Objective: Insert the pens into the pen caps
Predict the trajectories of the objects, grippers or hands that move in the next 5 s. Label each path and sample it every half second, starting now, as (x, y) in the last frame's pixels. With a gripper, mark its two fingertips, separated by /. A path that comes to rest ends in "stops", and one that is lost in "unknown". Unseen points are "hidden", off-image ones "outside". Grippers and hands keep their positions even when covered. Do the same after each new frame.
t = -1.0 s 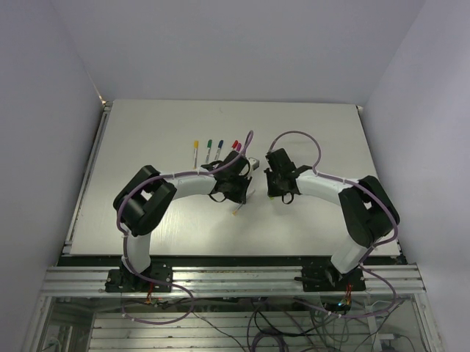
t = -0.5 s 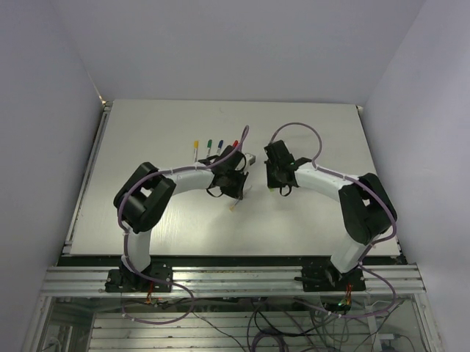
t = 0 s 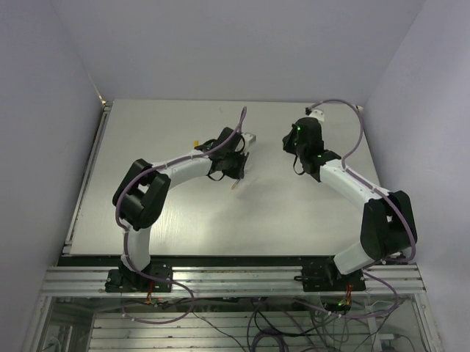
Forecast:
white pen with yellowish end: (242, 177) (255, 153) (262, 142) (266, 142) (267, 140) (267, 138) (267, 138) (267, 137) (262, 140) (252, 142) (249, 152)
lime green pen cap: hidden (289, 116) (282, 116) (278, 115) (277, 115) (275, 116) (272, 117) (268, 116) (264, 120) (256, 125) (254, 136)
robot's left gripper: (243, 177)/(243, 177) (260, 153)/(260, 153) (262, 144)/(262, 144) (266, 145)/(266, 145) (267, 143)/(267, 143) (267, 141)/(267, 141) (268, 137)/(268, 137) (267, 134)/(267, 134) (263, 136)/(263, 136) (252, 143)/(252, 143) (250, 152)/(250, 152)
robot's right gripper: (286, 140)/(287, 140) (290, 120)/(291, 120) (282, 115)/(283, 115) (278, 114)/(279, 114) (278, 114)/(278, 114) (276, 114)/(277, 114) (271, 117)/(272, 117) (267, 117)/(268, 117) (265, 119)/(266, 119) (267, 109)/(280, 109) (283, 120)/(296, 124)

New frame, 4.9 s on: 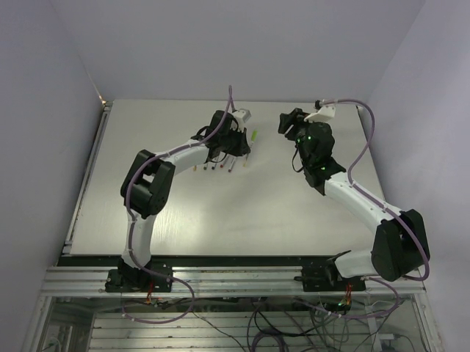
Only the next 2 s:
white pen with yellowish end: (249, 151) (247, 156) (246, 161) stops
lime green pen cap: (254, 135) (251, 141) (251, 149) stops
robot's left gripper: (250, 151)/(250, 151) (248, 157)/(248, 157) (245, 162)/(246, 162) (245, 157)/(248, 158) (234, 133)/(238, 133)
robot's right gripper: (282, 114)/(296, 117) (287, 129)/(300, 133) (286, 136)/(299, 141) (287, 140)/(299, 145) (298, 132)/(320, 143)

